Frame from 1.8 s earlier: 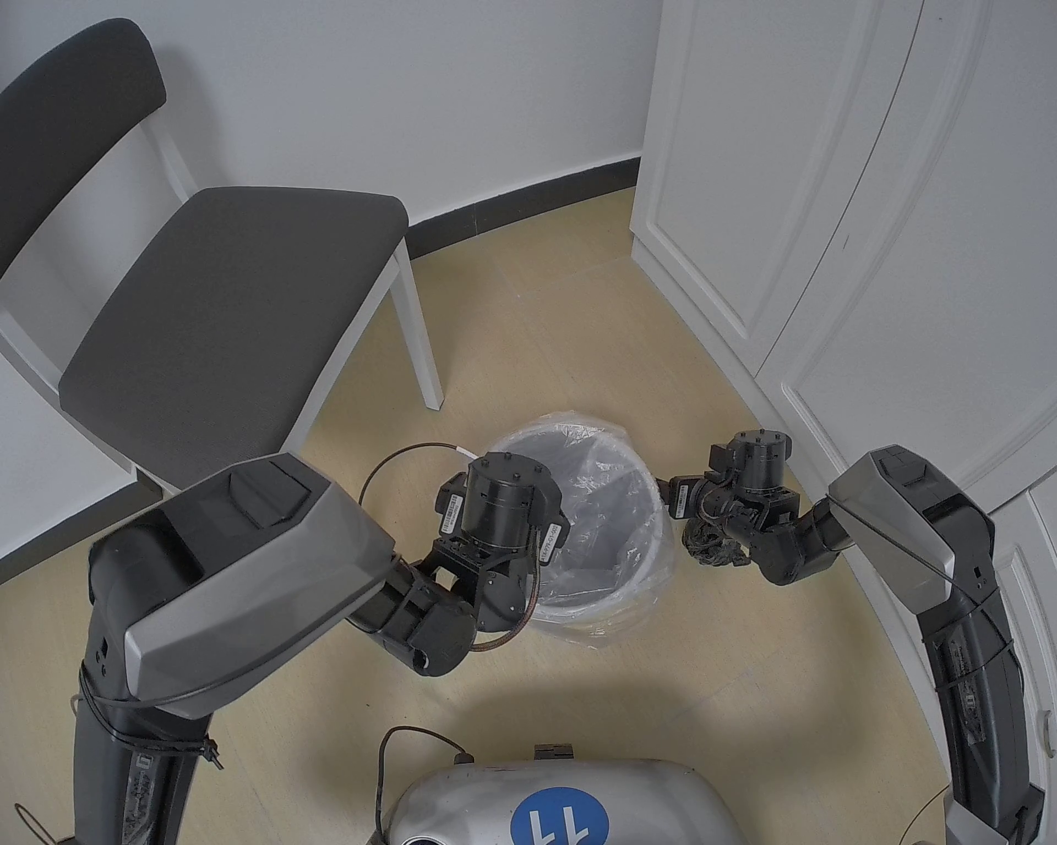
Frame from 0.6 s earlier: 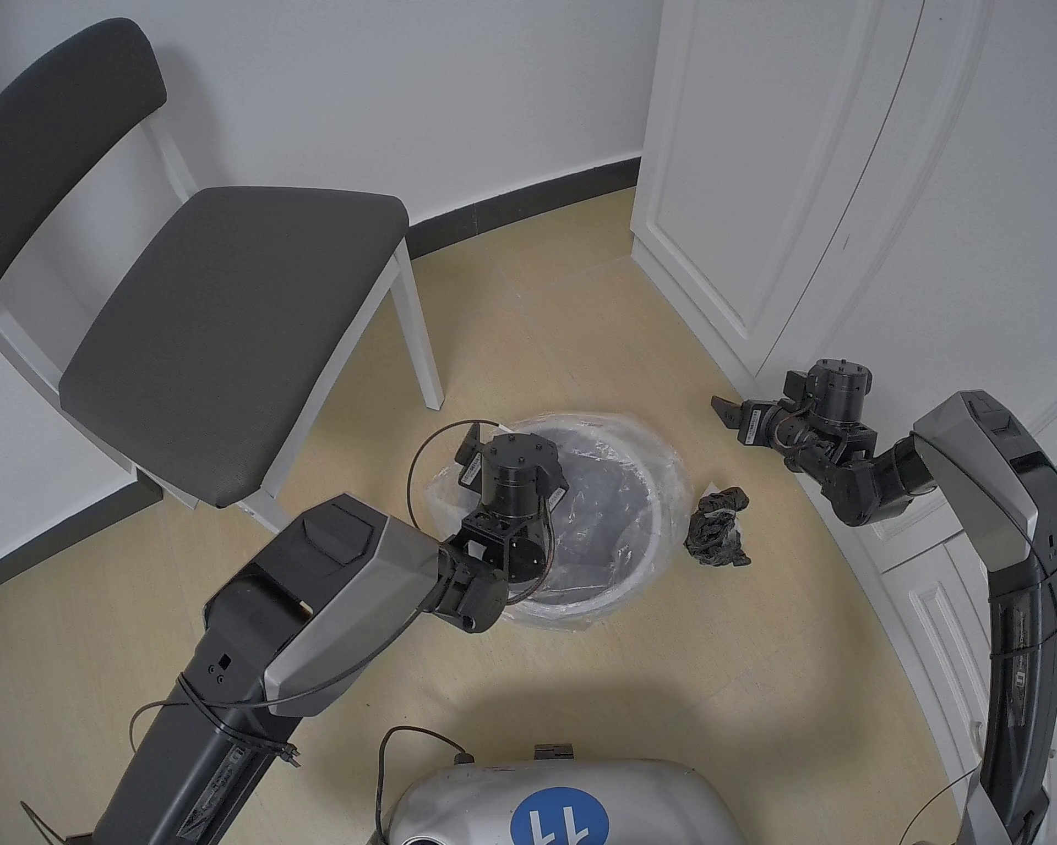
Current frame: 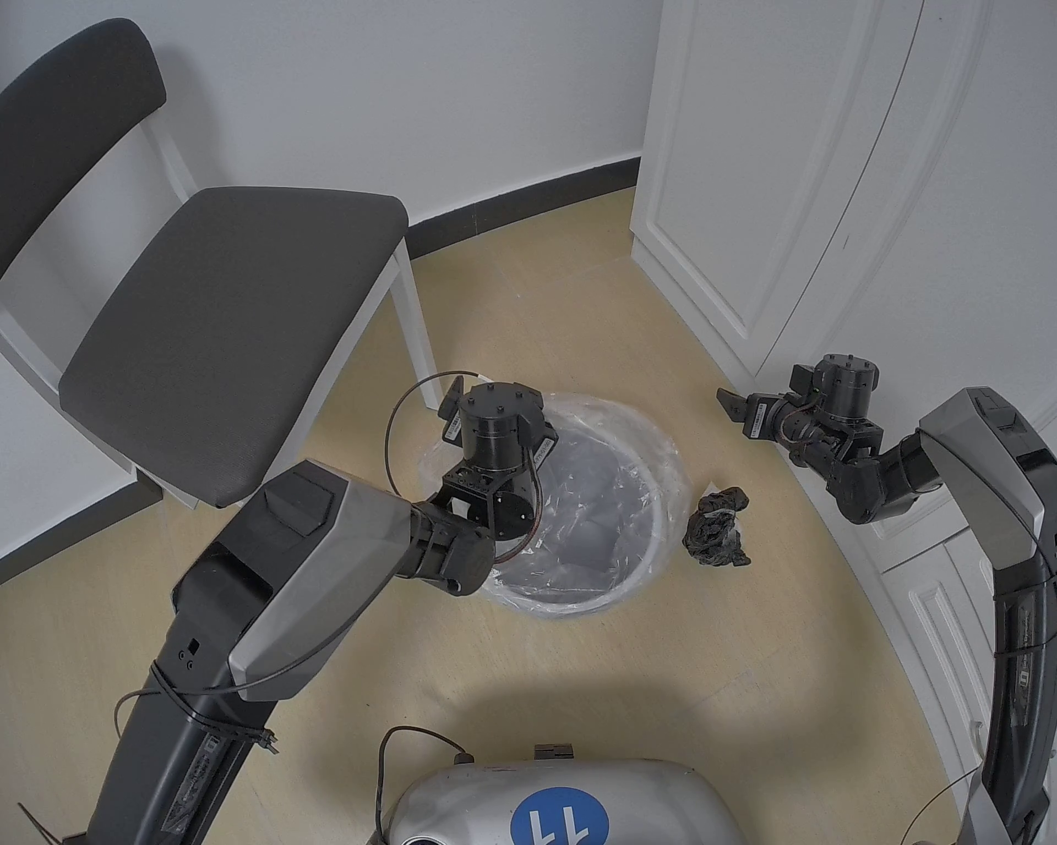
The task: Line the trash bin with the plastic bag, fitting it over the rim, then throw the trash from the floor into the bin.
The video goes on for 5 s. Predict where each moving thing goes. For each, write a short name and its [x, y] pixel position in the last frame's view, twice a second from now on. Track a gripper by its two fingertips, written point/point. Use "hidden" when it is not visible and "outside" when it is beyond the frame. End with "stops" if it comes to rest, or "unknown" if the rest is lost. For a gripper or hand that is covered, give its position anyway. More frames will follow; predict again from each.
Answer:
round gray trash bin with white rim: [563, 520] [563, 520] [563, 520] [563, 520] [563, 520] [563, 520] [561, 519] [562, 522] [564, 540] [561, 548] [561, 548]
clear plastic bag: [560, 505] [562, 507] [563, 509] [565, 512] [564, 512] [563, 512] [561, 514] [561, 519] [562, 538] stops
robot's left gripper: [460, 382]/[534, 410] [437, 374]/[511, 399] [439, 395]/[513, 419] [457, 434]/[541, 456] [403, 422]/[488, 430] [380, 448]/[461, 444] [373, 452]/[451, 444] [381, 450]/[455, 441] [385, 479]/[456, 474] [380, 471]/[452, 462] [386, 455]/[460, 445]
robot's right gripper: [722, 391]/[779, 396] [715, 386]/[773, 391] [714, 388]/[772, 392] [712, 390]/[770, 394] [693, 363]/[750, 377] [634, 388]/[693, 403] [625, 415]/[682, 427] [626, 429]/[682, 442] [625, 451]/[678, 463] [636, 433]/[689, 447] [646, 429]/[700, 446]

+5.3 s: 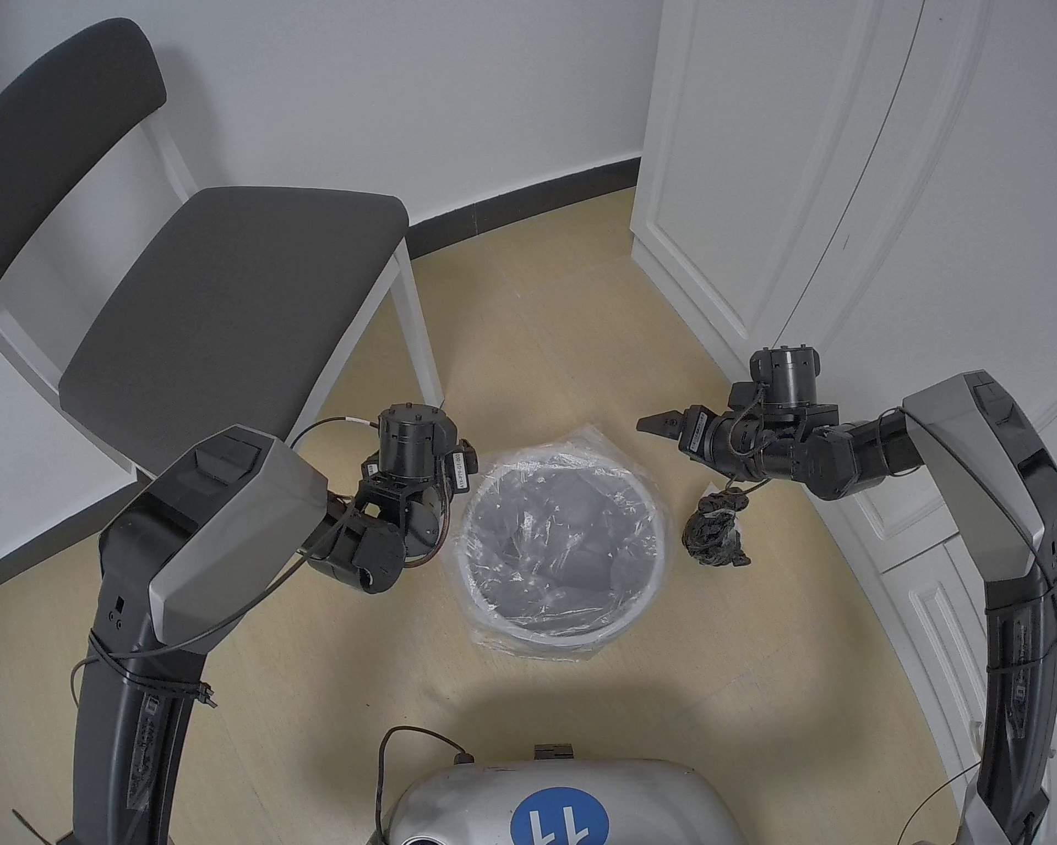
round gray trash bin with white rim: [561, 548] [561, 548] [557, 551] [557, 551] [557, 553] [554, 554] [548, 560] [539, 569] [530, 578] [542, 566] [542, 569]
clear plastic bag: [561, 545] [561, 545] [557, 551] [557, 554] [557, 557] [554, 559] [548, 564] [538, 573] [528, 581] [540, 564] [540, 569]
robot's left gripper: [386, 452]/[460, 443] [386, 456]/[460, 446] [387, 461]/[461, 450] [384, 470]/[457, 457] [375, 492]/[445, 479] [363, 521]/[430, 507] [341, 490]/[412, 472] [346, 480]/[421, 462] [346, 479]/[420, 461] [353, 478]/[428, 460] [353, 486]/[429, 469]
robot's right gripper: [642, 427]/[693, 455] [629, 470]/[681, 493] [623, 490]/[672, 511] [622, 519]/[675, 532] [631, 512]/[685, 522] [645, 485]/[700, 494] [586, 524]/[651, 508] [583, 541]/[648, 520] [604, 520]/[665, 507] [611, 473]/[669, 479] [609, 513]/[667, 510]

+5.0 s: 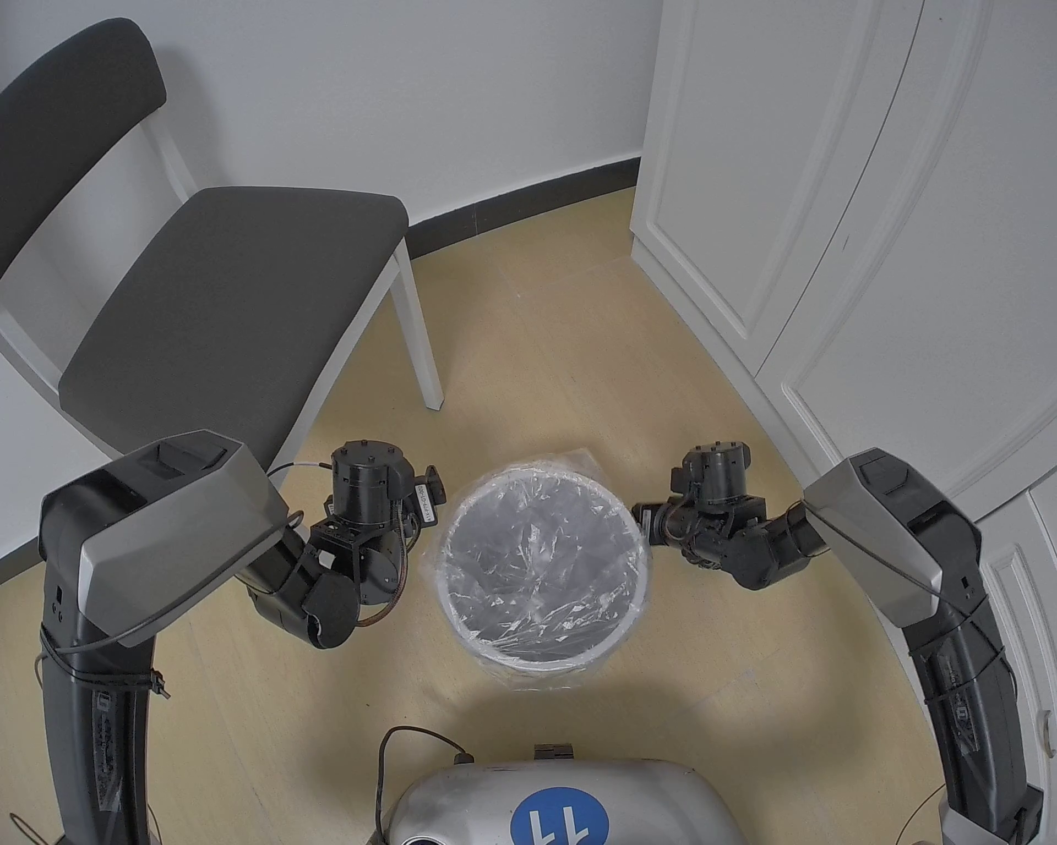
round gray trash bin with white rim: [542, 569] [538, 581] [538, 581] [538, 581] [538, 581] [538, 581] [543, 577] [551, 571] [558, 564] [565, 556] [570, 547]
clear plastic bag: [540, 569] [538, 583] [537, 583] [537, 585] [537, 585] [538, 585] [542, 580] [548, 574] [554, 567] [560, 560] [567, 552]
robot's left gripper: [353, 486]/[429, 469] [414, 504]/[502, 515] [458, 521]/[540, 549] [485, 575]/[561, 612] [507, 625]/[584, 666] [424, 584]/[508, 616] [360, 608]/[447, 637] [366, 629]/[447, 657] [407, 608]/[483, 636] [427, 592]/[500, 617] [411, 603]/[485, 629]
robot's right gripper: [609, 513]/[667, 510] [634, 533]/[693, 510] [650, 524]/[711, 497] [654, 514]/[714, 484] stops

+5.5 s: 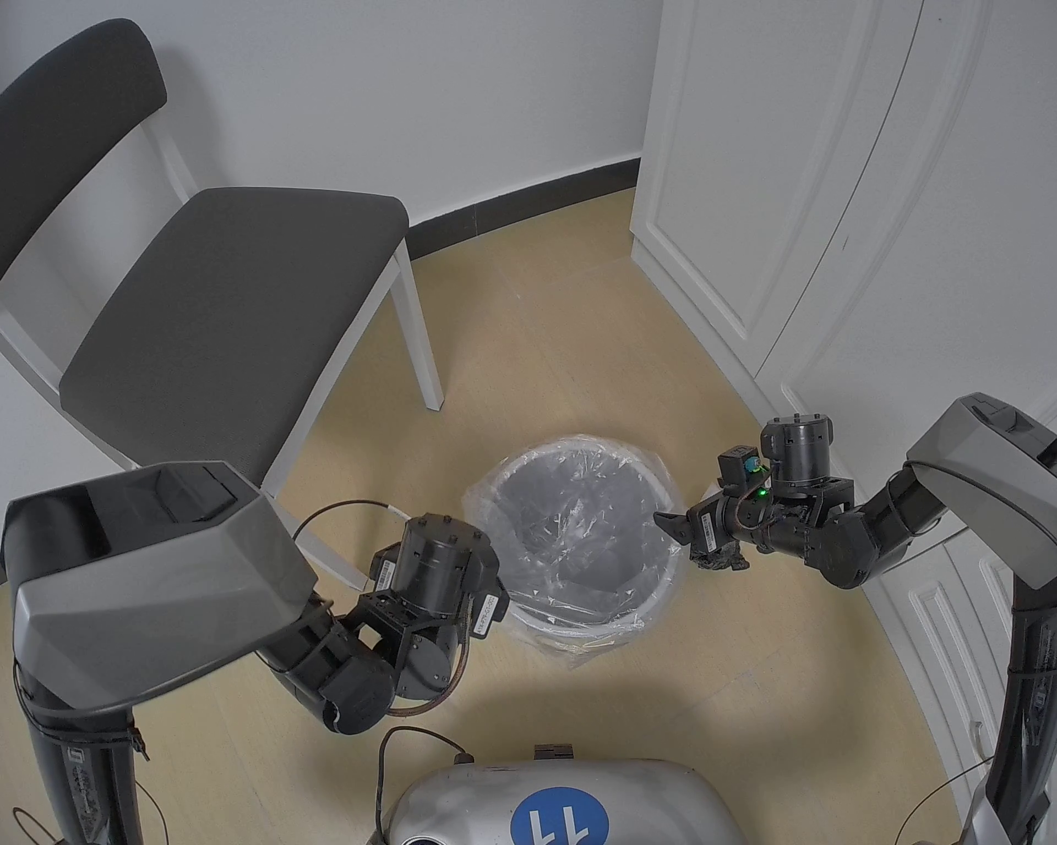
robot's left gripper: [404, 548]/[490, 577] [453, 510]/[537, 538] [499, 494]/[568, 534] [493, 517]/[550, 567] [451, 521]/[513, 570] [435, 519]/[512, 555] [412, 541]/[503, 567] [382, 528]/[478, 552] [362, 507]/[463, 530] [357, 498]/[460, 521] [359, 497]/[461, 519]
robot's right gripper: [659, 515]/[720, 481] [660, 514]/[721, 480] [665, 515]/[725, 480] [669, 516]/[728, 480] [675, 516]/[734, 480] [675, 494]/[735, 460] [666, 514]/[734, 488] [700, 500]/[769, 491] [723, 527]/[788, 521] [705, 543]/[766, 542] [699, 516]/[758, 523]

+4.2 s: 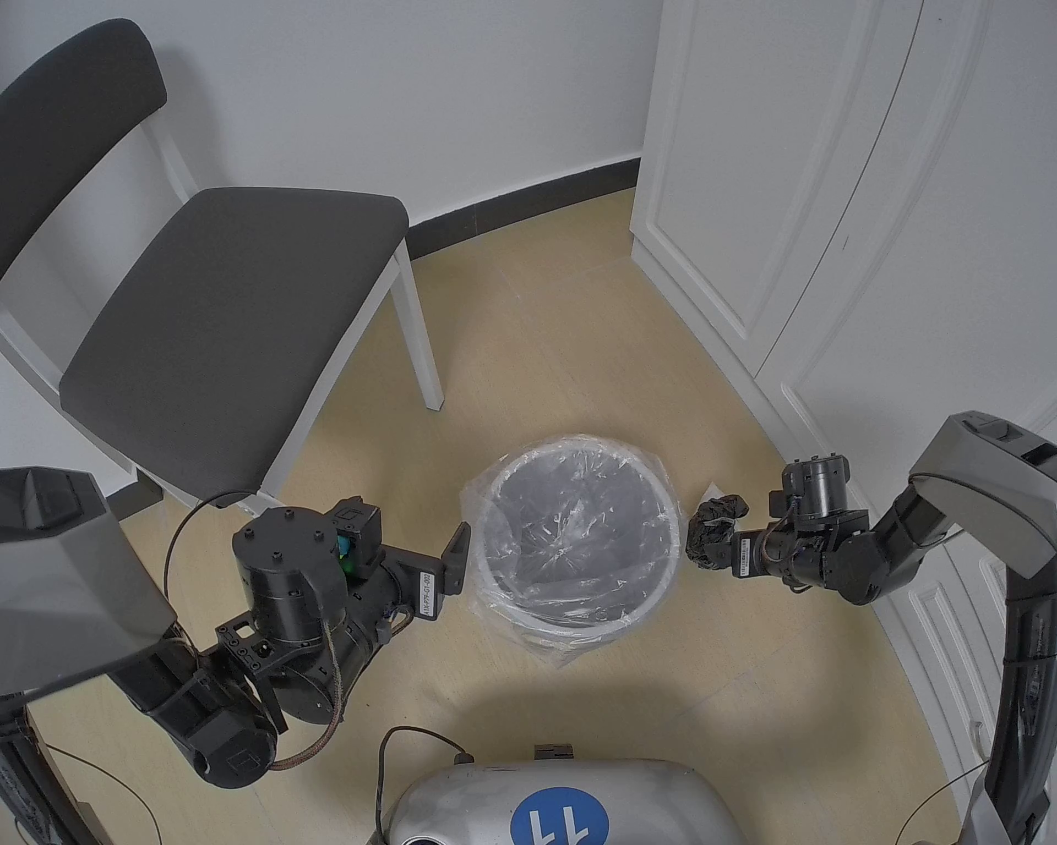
robot's right gripper: [711, 546]/[774, 539] [702, 525]/[762, 529] [698, 521]/[756, 528] [701, 505]/[760, 512] [701, 494]/[760, 502] [699, 486]/[751, 509] [694, 483]/[739, 515] [692, 501]/[736, 532] [699, 510]/[731, 531] [714, 535]/[717, 536] [715, 534]/[718, 534]

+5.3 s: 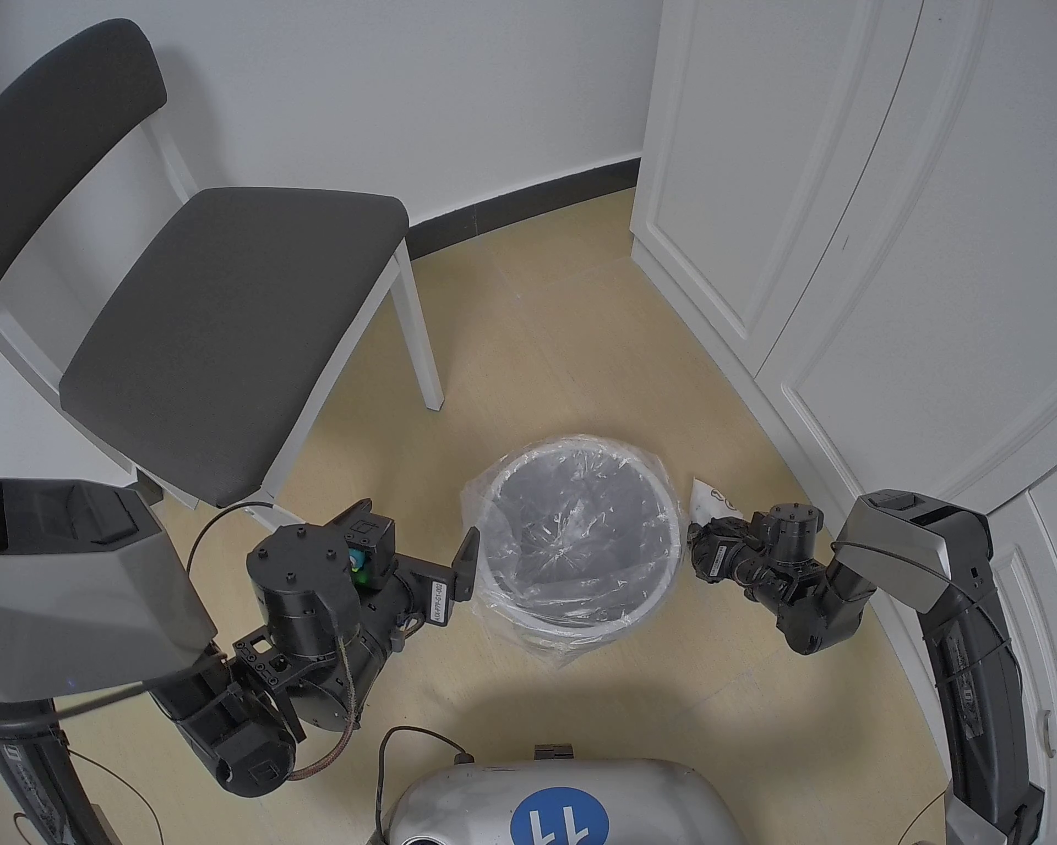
crumpled black trash with white scrap: [722, 535] [732, 542] [756, 545] [786, 502] [791, 457] [731, 442] [637, 468] [585, 525] [587, 538] [591, 567] [578, 530]
robot's left gripper: [369, 505]/[471, 531] [369, 502]/[471, 528] [333, 454]/[438, 470] [260, 387]/[365, 388] [201, 345]/[303, 335] [209, 350]/[312, 341] [218, 355]/[324, 349] [223, 357]/[329, 351] [223, 358]/[330, 353] stops
robot's right gripper: [714, 535]/[717, 536] [716, 540]/[720, 540] [748, 557]/[752, 557] [787, 502]/[792, 501] [802, 454]/[807, 453] [746, 410]/[751, 412] [642, 450]/[647, 452] [587, 528]/[592, 529] [583, 519]/[588, 520] [593, 564]/[599, 565] [575, 510]/[579, 513]

